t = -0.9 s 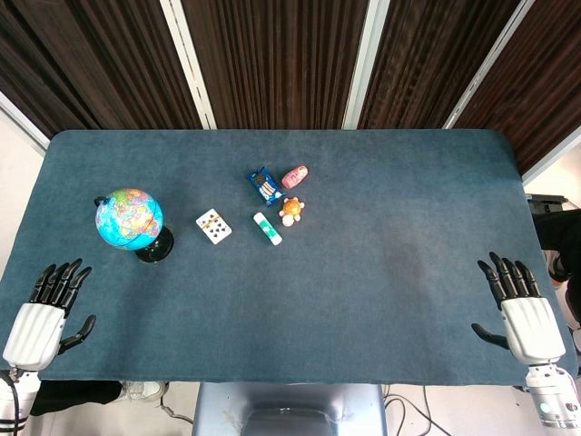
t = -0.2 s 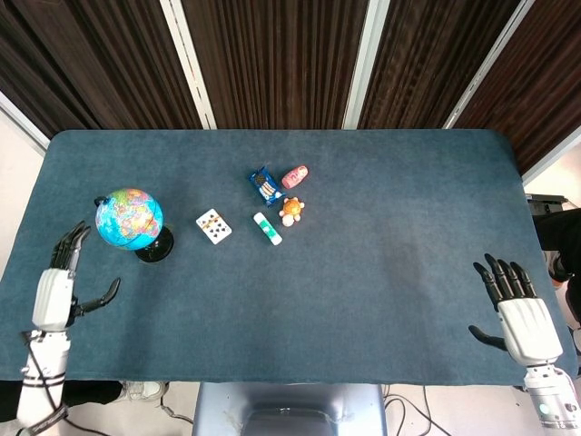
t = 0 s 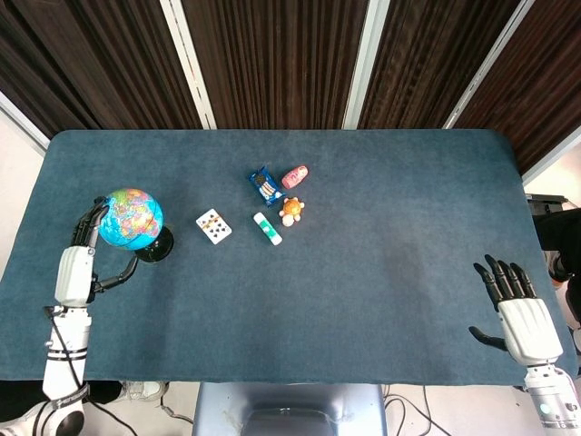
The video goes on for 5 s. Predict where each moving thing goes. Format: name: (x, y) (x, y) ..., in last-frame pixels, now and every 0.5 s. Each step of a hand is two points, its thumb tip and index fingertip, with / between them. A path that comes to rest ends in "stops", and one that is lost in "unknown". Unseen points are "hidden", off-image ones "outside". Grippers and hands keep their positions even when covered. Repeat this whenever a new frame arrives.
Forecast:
left robot hand: (137, 257)/(107, 207) (129, 235)/(93, 188) (135, 231)/(103, 185) (133, 229)/(102, 183) (123, 233)/(90, 188) (112, 236)/(78, 193) (104, 235)/(71, 193) (83, 233)/(45, 192) (125, 227)/(92, 180) (140, 226)/(113, 180) (130, 228)/(100, 184)

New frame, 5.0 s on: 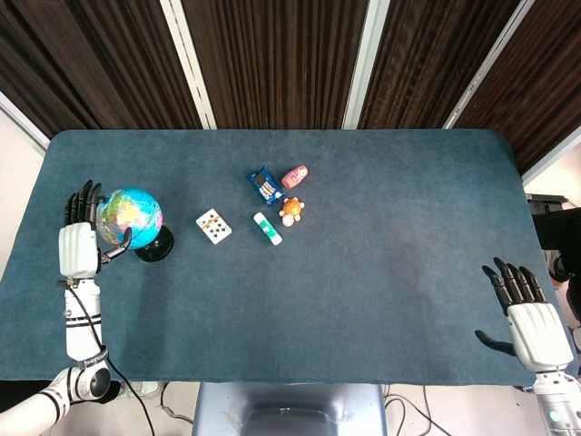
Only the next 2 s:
left robot hand: (130, 228)/(100, 184) (120, 233)/(89, 190) (109, 233)/(78, 191) (103, 232)/(71, 192) (91, 248)/(68, 203)

